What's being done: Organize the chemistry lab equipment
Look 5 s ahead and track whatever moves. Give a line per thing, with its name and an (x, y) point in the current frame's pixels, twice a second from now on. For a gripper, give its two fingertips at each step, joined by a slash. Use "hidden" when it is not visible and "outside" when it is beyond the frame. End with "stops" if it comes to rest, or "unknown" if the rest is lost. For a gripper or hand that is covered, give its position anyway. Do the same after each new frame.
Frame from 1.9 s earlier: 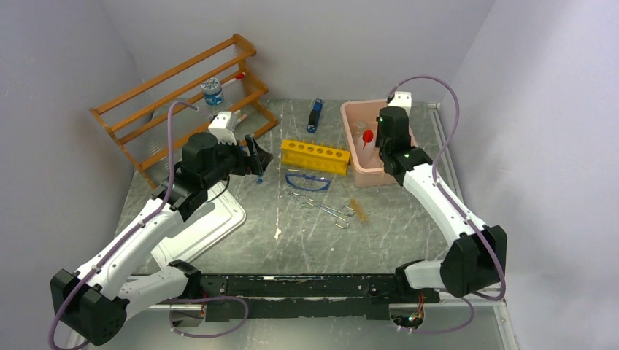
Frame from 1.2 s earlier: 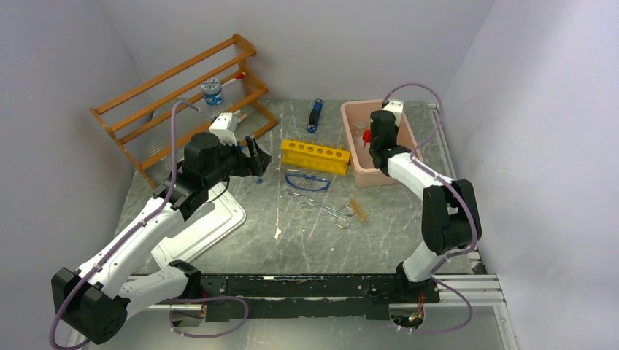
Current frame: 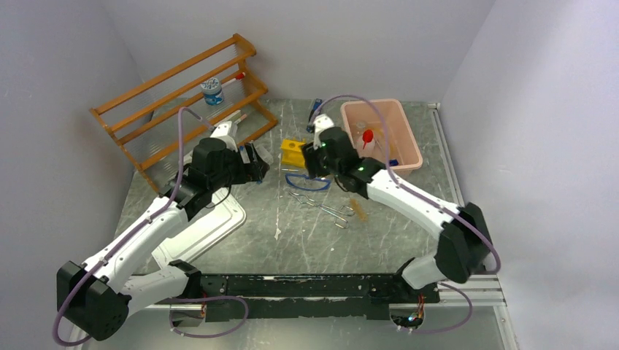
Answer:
blue safety glasses: (308, 181) (308, 181) (306, 182) (303, 184) (302, 180) (318, 148) (357, 120) (376, 136) hidden hidden hidden
robot's right gripper: (307, 164)/(322, 157) (307, 187)/(317, 178) (301, 186)/(310, 176) (305, 181)/(307, 179) (305, 177)/(306, 176) (322, 143)/(324, 143) (381, 118)/(382, 118) (402, 133)/(403, 133) (398, 139)/(399, 138) (397, 144)/(400, 143) (391, 145)/(400, 144)

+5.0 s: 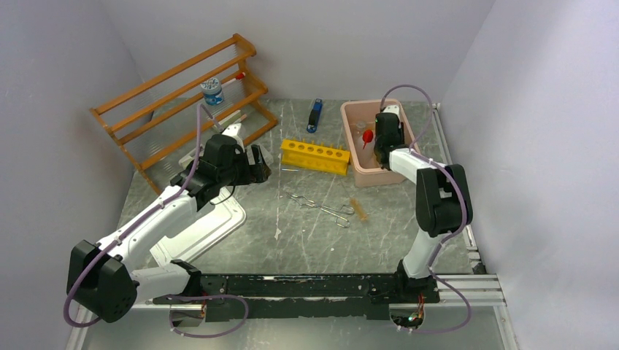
robot's left gripper: (246, 173)/(269, 170) (247, 172)/(270, 170) (248, 172)/(270, 170) (248, 172)/(270, 170) (254, 177)/(275, 175) (255, 186)/(275, 183) (277, 201)/(290, 199) (285, 192)/(292, 191) (288, 192)/(294, 191) (290, 196)/(294, 194) (291, 196)/(294, 195)
robot's right gripper: (391, 144)/(401, 144) (384, 130)/(401, 133) (388, 138)/(396, 139) (381, 137)/(394, 139) (362, 140)/(378, 142) (312, 190)/(327, 185) (319, 209)/(332, 204) (319, 208)/(331, 205) (318, 205)/(330, 202) (317, 206)/(328, 203) (317, 209)/(324, 206)

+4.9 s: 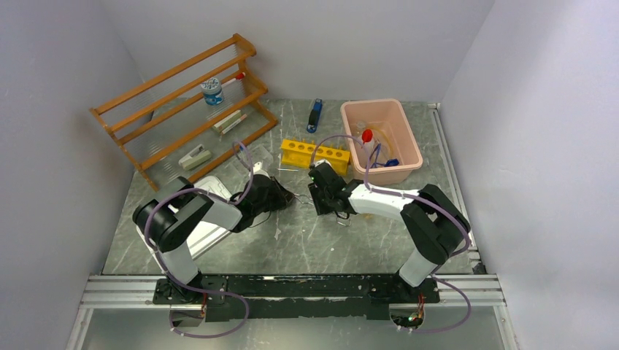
metal crucible tongs: (322, 206) (321, 204) (319, 203) (316, 204) (311, 212) (304, 219) (303, 217) (329, 193) (359, 167) (379, 153) (384, 151)
robot's left gripper: (291, 196)/(294, 195) (288, 192)/(298, 188) (286, 184)/(298, 179) (291, 181)/(293, 180) (288, 179)/(288, 179) (283, 177)/(284, 177) (283, 177)/(284, 177) (267, 150)/(286, 151) (247, 126)/(270, 128) (255, 143)/(275, 145) (260, 147)/(280, 149)
robot's right gripper: (317, 209)/(325, 206) (316, 208)/(322, 206) (316, 206)/(320, 204) (314, 207)/(318, 205) (307, 200)/(320, 194) (296, 207)/(310, 199) (295, 221)/(297, 219) (296, 191)/(300, 189) (344, 125)/(348, 124) (395, 135)/(400, 135) (391, 137)/(395, 137)

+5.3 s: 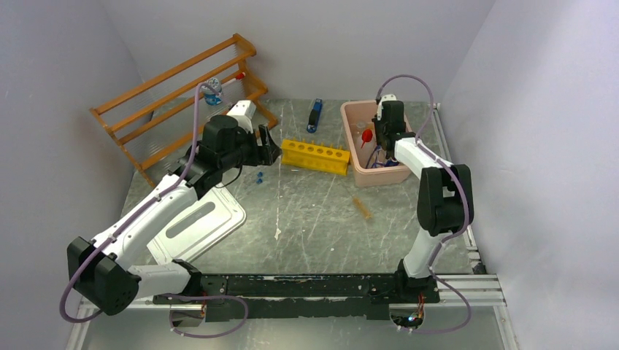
tan test tube brush: (359, 204) (359, 204) (359, 204) (359, 204) (359, 204) (359, 204) (359, 204) (359, 204) (357, 205) (351, 204) (353, 174)
robot's left gripper: (261, 149)/(281, 150) (262, 151)/(281, 152) (262, 151)/(281, 152) (262, 151)/(281, 151) (259, 154)/(282, 155) (247, 156)/(269, 154) (247, 160)/(268, 158) stops
robot's right gripper: (384, 136)/(387, 136) (383, 142)/(387, 142) (386, 134)/(391, 134) (372, 125)/(386, 126) (335, 152)/(351, 150) (332, 186)/(338, 182) (345, 195)/(352, 190) (349, 194)/(355, 190) (349, 196)/(352, 194) (342, 196)/(342, 196) (338, 162)/(339, 162)

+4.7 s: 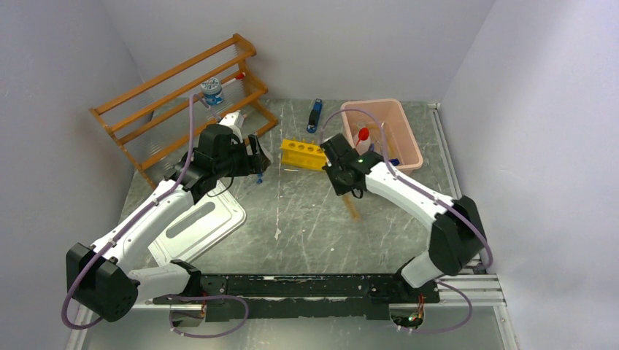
tan test tube brush: (348, 203) (358, 148) hidden hidden hidden (383, 154) hidden (383, 154) stops
robot's left gripper: (247, 163)/(268, 161) (247, 163)/(268, 161) (246, 163)/(269, 161) (251, 162)/(272, 162) (251, 162)/(272, 163) (252, 162)/(273, 163) (230, 153)/(252, 150) (207, 131)/(231, 123) (219, 126)/(243, 119) stops
robot's right gripper: (341, 189)/(341, 189) (355, 122)/(355, 122) (390, 119)/(390, 119) (383, 135)/(383, 135) (381, 136)/(390, 135) (359, 117)/(372, 115) (303, 154)/(317, 147) (282, 182)/(295, 170) (278, 181)/(289, 167) (277, 180)/(285, 168) (278, 183)/(285, 171)

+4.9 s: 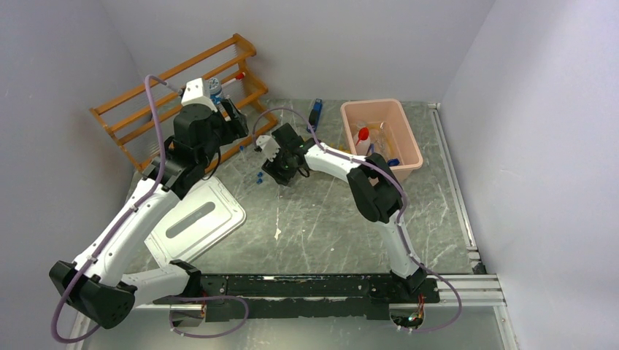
thin glass tube: hidden (303, 184) (303, 188) (281, 178) (289, 177) (287, 175) (283, 174) (284, 170) (286, 168) (294, 134) (284, 125)
robot's left gripper: (220, 123)/(244, 116) (223, 123)/(247, 116) (228, 136)/(250, 130) (253, 186)/(271, 181) (280, 181)/(292, 181) (290, 179)/(298, 179) (296, 178)/(298, 178) (295, 173)/(298, 175) (292, 176)/(295, 177) (261, 147)/(278, 152) (226, 138)/(248, 137)
robot's right gripper: (278, 183)/(284, 172) (281, 184)/(283, 179) (282, 183)/(284, 180) (283, 167)/(286, 164) (279, 161)/(283, 160) (282, 158)/(286, 158) (284, 157)/(291, 157) (290, 152)/(296, 152) (292, 153)/(296, 153) (299, 120)/(304, 119) (289, 107)/(294, 106)

